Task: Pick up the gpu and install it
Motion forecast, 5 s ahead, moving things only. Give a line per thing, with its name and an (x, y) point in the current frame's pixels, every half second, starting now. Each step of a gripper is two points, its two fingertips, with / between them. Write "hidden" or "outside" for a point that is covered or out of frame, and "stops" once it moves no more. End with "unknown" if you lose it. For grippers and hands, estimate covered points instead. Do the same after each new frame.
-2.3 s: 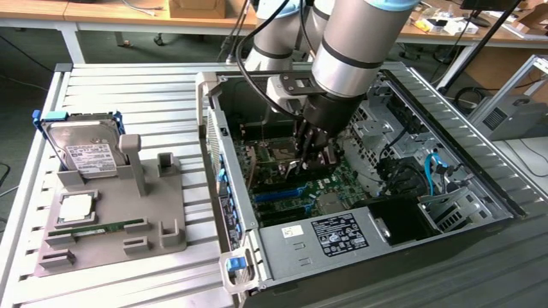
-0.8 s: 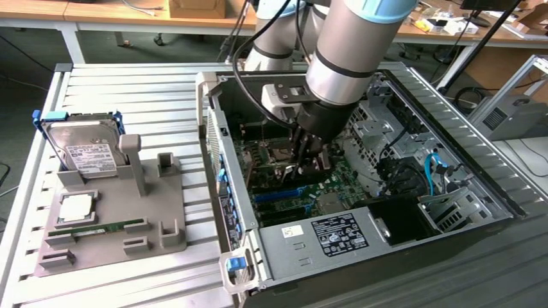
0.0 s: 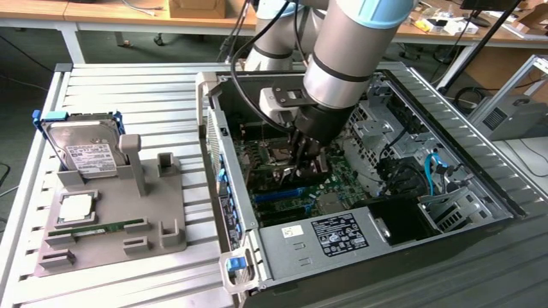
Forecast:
black graphics card: (288, 178) (286, 180) (284, 181) (283, 182) (283, 184) stops
gripper: (310, 156)/(313, 163) (308, 158)/(311, 165) (306, 159)/(309, 166) (305, 161)/(308, 168) (304, 162)/(307, 169) (303, 162)/(306, 169) stops

